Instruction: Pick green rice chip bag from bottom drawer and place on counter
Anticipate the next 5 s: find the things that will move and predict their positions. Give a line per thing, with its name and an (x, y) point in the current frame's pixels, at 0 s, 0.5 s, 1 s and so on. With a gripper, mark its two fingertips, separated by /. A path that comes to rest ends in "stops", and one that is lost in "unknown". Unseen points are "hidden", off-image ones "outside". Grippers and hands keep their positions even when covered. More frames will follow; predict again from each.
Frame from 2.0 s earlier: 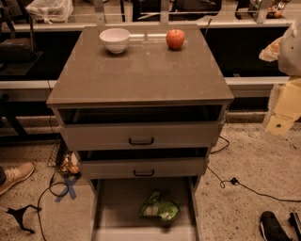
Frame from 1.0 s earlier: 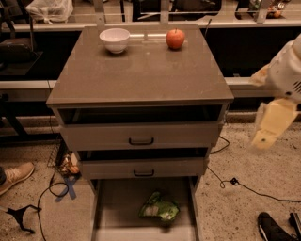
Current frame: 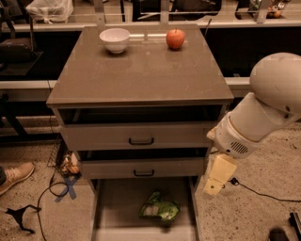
robot gripper: (209, 195)/(207, 136) (195, 198)/(201, 139) (181, 201)/(191, 147) (169, 206)/(180, 158) (162, 211)/(174, 164) (164, 215)/(175, 170) (165, 220)/(175, 176) (166, 221)/(176, 179) (167, 222)/(176, 180) (165, 225)/(173, 182) (165, 228)/(169, 185)

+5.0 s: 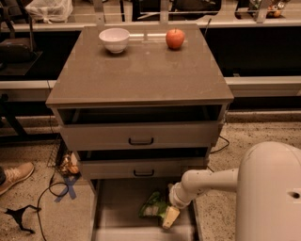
green rice chip bag: (159, 208) (159, 208) (159, 208) (159, 208) (158, 208) (157, 205) (156, 201) (162, 199) (164, 198) (167, 197) (173, 193)
robot gripper: (165, 228)/(169, 185) (163, 228)/(164, 188) (161, 228)/(162, 190) (159, 227)/(160, 192) (158, 222)/(159, 196) (158, 214)/(159, 198) (159, 203)/(160, 195) (167, 200)/(168, 192) (168, 200)/(169, 191) (172, 200)/(173, 191) (180, 197)/(179, 188)

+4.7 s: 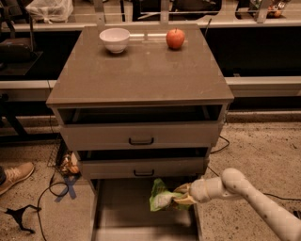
green rice chip bag: (168, 197) (175, 192) (183, 187) (186, 179) (201, 159) (218, 136) (226, 120) (217, 103) (204, 76) (190, 57) (175, 53)
robot gripper: (174, 200)/(174, 191) (183, 196)/(182, 187) (192, 193)/(190, 183) (196, 187)/(195, 176) (212, 169)/(213, 157) (229, 148)/(232, 135) (236, 132)/(241, 121) (229, 116)/(233, 103) (216, 89)/(221, 76) (202, 70)/(207, 56) (188, 63)/(191, 49)

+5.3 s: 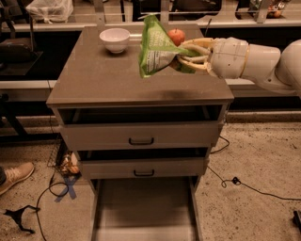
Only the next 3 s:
green rice chip bag: (165, 50) (155, 52) (145, 53) (139, 54) (136, 56) (137, 60) (135, 56)
robot gripper: (178, 58)/(181, 45) (165, 57)/(167, 45) (152, 56)/(153, 45) (144, 54)/(145, 44) (140, 55)/(141, 44) (144, 68)/(146, 30) (155, 76)/(162, 13)

